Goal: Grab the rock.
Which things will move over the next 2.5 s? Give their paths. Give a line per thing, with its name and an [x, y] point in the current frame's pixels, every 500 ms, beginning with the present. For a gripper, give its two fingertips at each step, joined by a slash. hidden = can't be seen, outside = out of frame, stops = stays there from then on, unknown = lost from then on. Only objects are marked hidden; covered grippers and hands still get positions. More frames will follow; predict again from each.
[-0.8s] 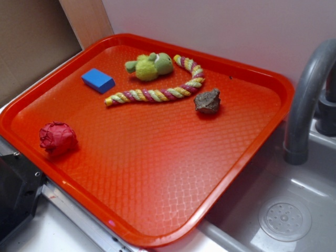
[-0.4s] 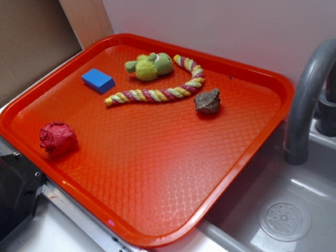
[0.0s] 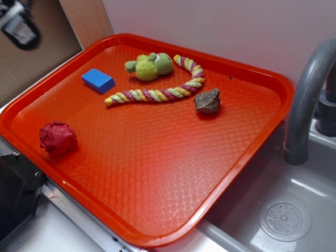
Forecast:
robot's right gripper: [32, 18]/[40, 30] [119, 50]/[126, 72] [175, 66]/[185, 93] [206, 87]/[216, 116] [216, 92]/[224, 114] [190, 85]/[203, 106]

